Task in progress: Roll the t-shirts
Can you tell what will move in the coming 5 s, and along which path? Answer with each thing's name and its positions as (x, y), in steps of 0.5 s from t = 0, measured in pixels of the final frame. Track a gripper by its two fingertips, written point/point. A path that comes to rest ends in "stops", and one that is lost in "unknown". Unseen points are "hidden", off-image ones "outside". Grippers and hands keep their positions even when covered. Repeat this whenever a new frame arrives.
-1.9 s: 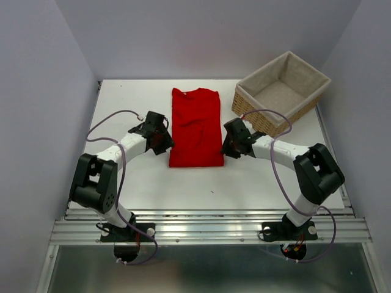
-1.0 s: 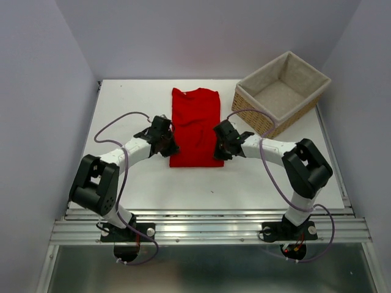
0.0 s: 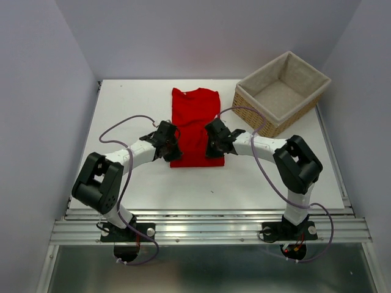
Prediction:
red t-shirt: (196, 128) (196, 128) (196, 128) (196, 128) (196, 128) (196, 128) (196, 128) (196, 128) (196, 131) (196, 135) (196, 137)
robot's left gripper: (181, 157)/(181, 157) (176, 148)/(176, 148) (165, 171)/(174, 167) (167, 170)/(173, 166) (170, 166)/(174, 163) (169, 167)/(175, 162) (171, 167)/(176, 163) (173, 165)/(173, 165) (172, 169)/(172, 169) (170, 174)/(170, 174) (169, 179)/(169, 179)
robot's right gripper: (206, 156)/(206, 156) (218, 140)/(221, 141) (225, 165)/(232, 168) (218, 162)/(225, 166) (219, 163)/(223, 165) (221, 165)/(221, 165) (221, 165)/(221, 165) (221, 165)/(221, 165) (222, 166)/(222, 166) (225, 170)/(225, 170) (228, 175)/(228, 175)

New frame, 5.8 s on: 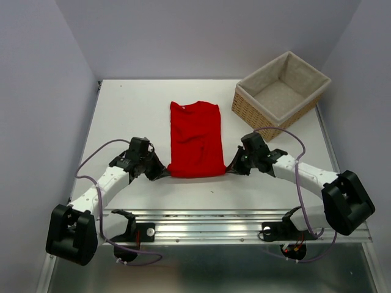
robot's left gripper: (169, 173)/(169, 173) (170, 169)/(170, 169) (171, 163)/(171, 163) (171, 162)/(172, 161) (171, 162)/(172, 161) (171, 163)/(172, 162) (166, 160)/(173, 156) (168, 150)/(171, 148) (178, 153)/(178, 153) (177, 157)/(177, 157) (179, 149)/(179, 149)
robot's right gripper: (226, 170)/(226, 170) (224, 164)/(224, 164) (224, 161)/(224, 161) (221, 155)/(226, 157) (216, 149)/(220, 150) (208, 160)/(211, 160) (209, 157)/(212, 158) (209, 156)/(212, 157) (209, 156)/(212, 157) (210, 155)/(213, 156) (217, 150)/(219, 151)

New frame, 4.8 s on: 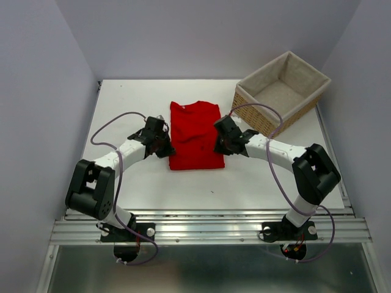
robot's left gripper: (176, 153)/(176, 153) (184, 155)/(184, 155) (182, 153)/(182, 153) (181, 149)/(181, 149) (174, 151)/(176, 150) (164, 158)/(175, 153) (164, 168)/(175, 162) (167, 171)/(175, 166) (171, 168)/(173, 167) (172, 168)/(172, 168) (170, 174)/(170, 174)
robot's right gripper: (214, 149)/(218, 150) (219, 155)/(219, 155) (222, 148)/(223, 148) (203, 155)/(203, 155) (202, 156)/(202, 156) (220, 151)/(228, 153) (224, 165)/(233, 169) (220, 165)/(226, 169) (221, 164)/(224, 166) (221, 166)/(221, 166) (223, 173)/(223, 173)

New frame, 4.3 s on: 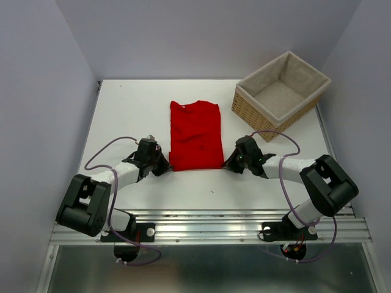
red t-shirt: (196, 136) (196, 140) (195, 146) (194, 143) (192, 137) stops
robot's left gripper: (172, 167)/(172, 167) (171, 169)/(171, 169) (169, 174)/(169, 174) (168, 163)/(168, 163) (167, 150)/(167, 150) (166, 146)/(171, 143) (155, 137)/(167, 130) (170, 144)/(170, 144) (172, 147)/(172, 147) (180, 139)/(180, 139) (184, 150)/(184, 150)
robot's right gripper: (222, 165)/(222, 165) (223, 170)/(223, 170) (224, 174)/(224, 174) (220, 165)/(220, 165) (217, 153)/(217, 153) (217, 144)/(218, 145) (218, 136)/(229, 141) (207, 145)/(207, 145) (209, 144)/(209, 144) (209, 144)/(209, 144) (211, 137)/(211, 137)

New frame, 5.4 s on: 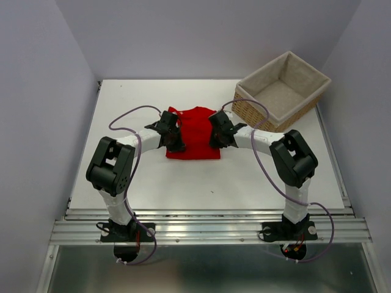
red t-shirt: (193, 134) (195, 141) (198, 150) (199, 156) (198, 157) (198, 157) (196, 157) (194, 157) (193, 157) (191, 160) (189, 162)
robot's left gripper: (184, 149)/(184, 149) (182, 160)/(182, 160) (172, 151)/(172, 151) (145, 133)/(145, 133) (144, 139)/(144, 139) (145, 142)/(145, 142) (144, 144)/(144, 144) (144, 144)/(145, 143) (147, 146)/(148, 145) (157, 151)/(157, 151) (168, 155)/(168, 155)
robot's right gripper: (212, 145)/(212, 145) (211, 164)/(211, 164) (211, 165)/(211, 165) (189, 173)/(200, 164) (186, 183)/(194, 168) (187, 181)/(194, 168) (189, 174)/(190, 172) (180, 173)/(181, 172) (177, 166)/(177, 166) (176, 170)/(177, 170) (176, 171)/(177, 172)

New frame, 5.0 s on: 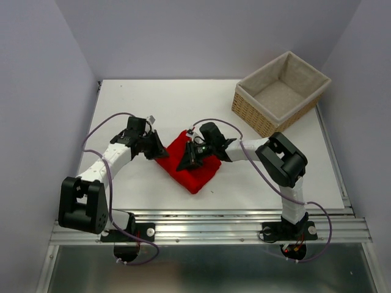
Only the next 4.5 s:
robot's left gripper: (168, 155)/(168, 155) (153, 150)/(168, 144) (158, 161)/(172, 149) (160, 164)/(174, 153) (166, 162)/(169, 159) (169, 161)/(169, 161) stops
robot's right gripper: (176, 171)/(177, 172) (178, 172)/(178, 172) (178, 173)/(179, 173) (179, 173)/(179, 173) (179, 173)/(179, 173) (178, 168)/(188, 169) (180, 190)/(194, 180) (184, 192)/(196, 181) (191, 188)/(192, 187) (190, 190)/(192, 189)

